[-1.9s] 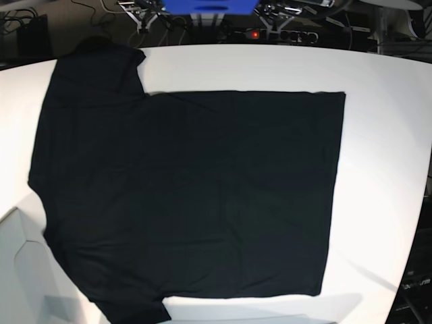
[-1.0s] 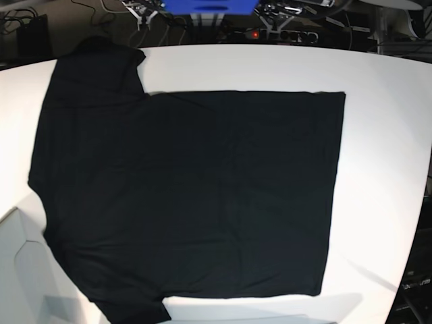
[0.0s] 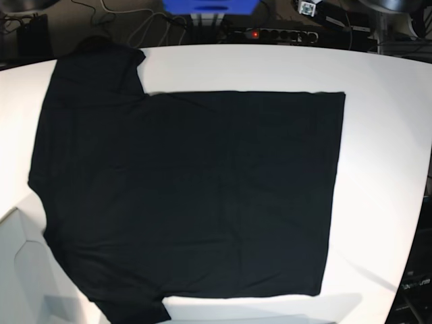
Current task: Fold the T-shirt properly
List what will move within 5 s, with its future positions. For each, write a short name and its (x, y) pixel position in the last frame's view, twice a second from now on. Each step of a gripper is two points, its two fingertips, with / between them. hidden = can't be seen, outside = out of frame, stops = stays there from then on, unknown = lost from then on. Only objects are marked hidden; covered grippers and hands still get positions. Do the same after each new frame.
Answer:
black T-shirt: (179, 188) (179, 188) (179, 188) (179, 188) (180, 187) (180, 186) (180, 186) (180, 186) (183, 186) (185, 186) (188, 194)
robot's left gripper: (299, 3)/(299, 3) (333, 48)/(329, 47) (358, 94)/(335, 97) (355, 97)/(335, 104) (339, 102)/(328, 104) (334, 100)/(333, 101) (334, 99)/(332, 99) (334, 99)/(332, 99) (335, 99)/(334, 99) (355, 108)/(354, 108) (366, 120)/(364, 120)
robot's right gripper: outside (114, 22)/(113, 22) (109, 66)/(88, 67) (80, 82)/(59, 81) (78, 82)/(57, 82) (66, 95)/(43, 97) (60, 84)/(40, 84) (68, 90)/(48, 90) (58, 89)/(57, 89) (50, 99)/(49, 99) (43, 132)/(42, 132)

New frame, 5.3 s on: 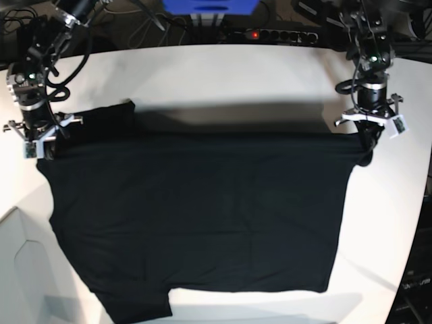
black T-shirt: (189, 206) (190, 217) (192, 223) (191, 224) (190, 225) (190, 225) (190, 225) (190, 225) (190, 225) (188, 226) (183, 244)
robot's left gripper: (370, 145)/(369, 145) (367, 179)/(366, 179) (361, 185)/(360, 186) (356, 197)/(355, 198) (352, 199)/(351, 199) (363, 199)/(347, 210) (367, 160)/(353, 173) (351, 171)/(346, 175) (348, 172)/(346, 173) (347, 170)/(346, 171) (357, 221)/(356, 222)
robot's right gripper: (54, 156)/(53, 156) (54, 195)/(53, 195) (64, 212)/(63, 212) (69, 222)/(68, 222) (69, 228)/(68, 228) (78, 223)/(59, 224) (86, 198)/(65, 201) (63, 173)/(43, 174) (57, 159)/(38, 159) (48, 157)/(46, 157) (32, 226)/(30, 226)

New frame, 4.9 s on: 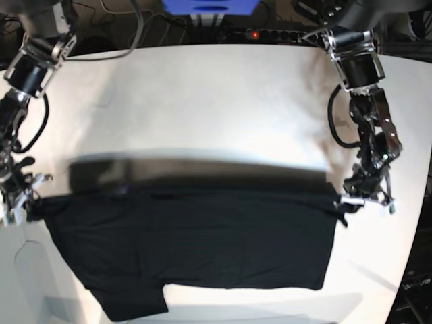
black T-shirt: (184, 240) (181, 253) (181, 228) (182, 185) (186, 157) (188, 141) stops
robot's left gripper: (355, 206)/(354, 207) (357, 236)/(356, 237) (351, 192)/(350, 192) (353, 133)/(352, 133) (356, 87)/(355, 88) (361, 75)/(360, 76) (369, 77)/(359, 82) (390, 102)/(370, 115) (386, 170)/(368, 185) (372, 196)/(354, 210) (352, 204)/(333, 214)
robot's right gripper: (34, 205)/(32, 205) (27, 236)/(25, 236) (30, 180)/(27, 180) (31, 127)/(29, 127) (33, 99)/(31, 100) (37, 77)/(34, 77) (44, 75)/(29, 77) (35, 118)/(19, 119) (73, 211)/(57, 212) (80, 215)/(66, 212) (84, 212)/(70, 209)

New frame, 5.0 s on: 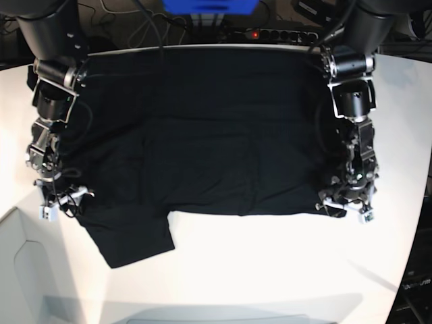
black T-shirt: (189, 138) (189, 138) (188, 138) (191, 133) (195, 123) (193, 109) (192, 105) stops
robot's left gripper: (353, 204)/(333, 215) (345, 210)/(328, 216) (336, 211)/(335, 212) (349, 203)/(348, 204) (368, 187)/(367, 188) (366, 147)/(365, 148) (361, 136)/(360, 137) (363, 129)/(353, 137) (363, 130)/(353, 138) (360, 139)/(359, 140) (366, 150)/(366, 151)
robot's right gripper: (84, 212)/(70, 209) (80, 209)/(73, 207) (76, 209)/(75, 209) (69, 215)/(67, 215) (53, 196)/(51, 196) (49, 163)/(47, 163) (63, 146)/(56, 147) (61, 154)/(41, 156) (72, 162)/(52, 165) (82, 184)/(63, 186) (86, 176)/(69, 177)

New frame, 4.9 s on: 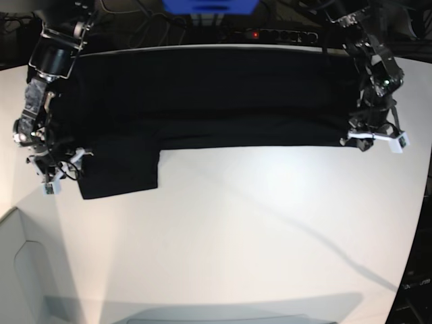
black T-shirt: (192, 105) (194, 106) (195, 104) (196, 101) (196, 100) (194, 95) stops
robot's left gripper: (365, 148)/(365, 149) (369, 154)/(368, 154) (370, 155)/(369, 156) (368, 142)/(368, 142) (369, 133)/(368, 133) (366, 120)/(365, 120) (377, 117)/(376, 117) (375, 114)/(374, 114) (368, 101)/(367, 102) stops
robot's right gripper: (85, 176)/(69, 178) (100, 174)/(90, 176) (78, 197)/(77, 198) (67, 150)/(65, 151) (76, 103)/(74, 104) (47, 95)/(45, 95) (61, 87)/(60, 88) (66, 79)/(64, 79) (66, 78)/(64, 79) (55, 77)/(38, 78) (110, 98)/(92, 106)

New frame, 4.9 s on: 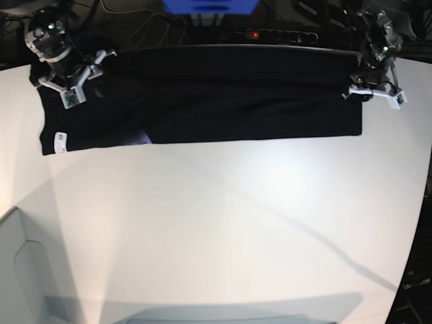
robot's right gripper: (103, 93)/(86, 101) (119, 109)/(104, 118) (135, 104)/(121, 114) (132, 116)/(130, 118) (153, 126)/(150, 128) (140, 132)/(125, 145) (98, 101)/(82, 110) (87, 97)/(71, 103) (72, 106)/(58, 110) (55, 116)/(40, 120) (82, 125)/(68, 129)

